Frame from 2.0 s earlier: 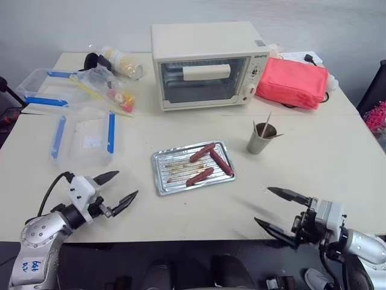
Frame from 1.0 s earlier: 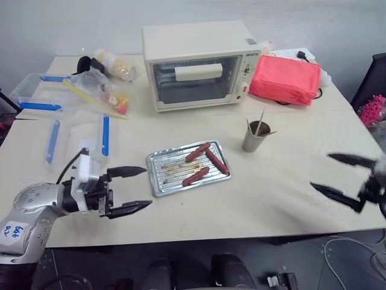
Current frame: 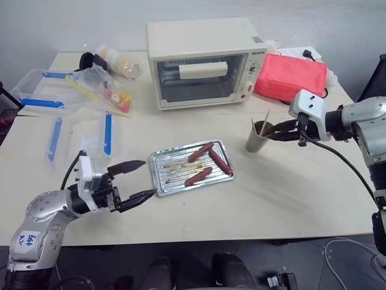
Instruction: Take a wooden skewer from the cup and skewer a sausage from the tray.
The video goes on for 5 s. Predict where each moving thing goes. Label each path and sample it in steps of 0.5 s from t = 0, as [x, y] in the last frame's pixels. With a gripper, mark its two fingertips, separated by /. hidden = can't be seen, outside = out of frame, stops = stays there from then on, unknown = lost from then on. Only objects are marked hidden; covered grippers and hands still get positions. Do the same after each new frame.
wooden skewer: [266, 138] [266, 134] [249, 127] [219, 138] [206, 139] [192, 130] [132, 160] [126, 163] stops
left gripper: [146, 162]/[157, 189] [145, 158]/[157, 185] [172, 140]/[183, 171] [199, 129]/[209, 153] [210, 129]/[214, 138] [183, 131]/[185, 134] [131, 159]/[132, 162] stops
right gripper: [268, 130]/[267, 137] [277, 125]/[277, 129] [271, 111]/[271, 115] [240, 123]/[240, 128] [229, 129]/[230, 135] [246, 137]/[247, 155] [268, 168]/[264, 192] [232, 145]/[221, 165] [219, 149]/[208, 163] [221, 155]/[210, 164] [223, 159]/[213, 167]

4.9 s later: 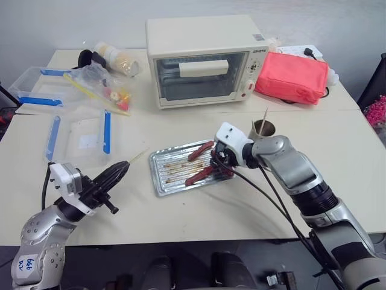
wooden skewer: [127, 163] [128, 161] [131, 162] [146, 169] [161, 177] [173, 182] [173, 182] [173, 182] [173, 182] [174, 182] [173, 186]
red sausage: [222, 163] [224, 163] [224, 161] [221, 167] [218, 173] stops
left gripper: [128, 161]/[130, 164] [128, 160]/[130, 163] [131, 161]/[133, 163] [146, 168]/[147, 171] [161, 175]/[162, 178] [173, 181]/[173, 184] stops
right gripper: [223, 158]/[212, 166] [225, 159]/[216, 169] [224, 159]/[217, 167] [219, 165]/[215, 173] [213, 170]/[212, 179] [209, 174]/[211, 182] [211, 173]/[212, 182] stops

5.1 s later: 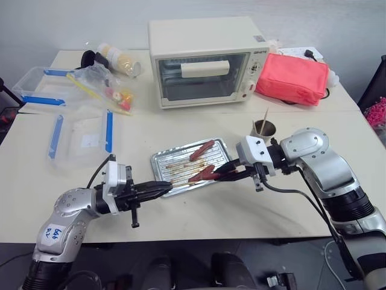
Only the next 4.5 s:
wooden skewer: [173, 187] [174, 184] [179, 185] [177, 184] [178, 184] [182, 184] [194, 176] [198, 174] [158, 161] [72, 128]
red sausage: [219, 175] [218, 177] [218, 177] [218, 178] [219, 178] [218, 179] [219, 173] [219, 172] [179, 155] [79, 115]
left gripper: [172, 184]/[173, 187] [173, 181]/[174, 185] [178, 184]/[179, 187] [177, 182]/[177, 185] [177, 181]/[178, 185] [182, 181]/[182, 184] [192, 173]/[193, 177] [197, 171]/[198, 175] [156, 160]/[157, 163] [70, 129]/[73, 129]
right gripper: [213, 172]/[215, 180] [213, 174]/[214, 182] [213, 175]/[214, 182] [213, 175]/[214, 182] [214, 175]/[215, 182] [213, 176]/[214, 184] [213, 170]/[214, 179] [215, 169]/[215, 177] [228, 153]/[230, 180] [245, 121]/[233, 154]

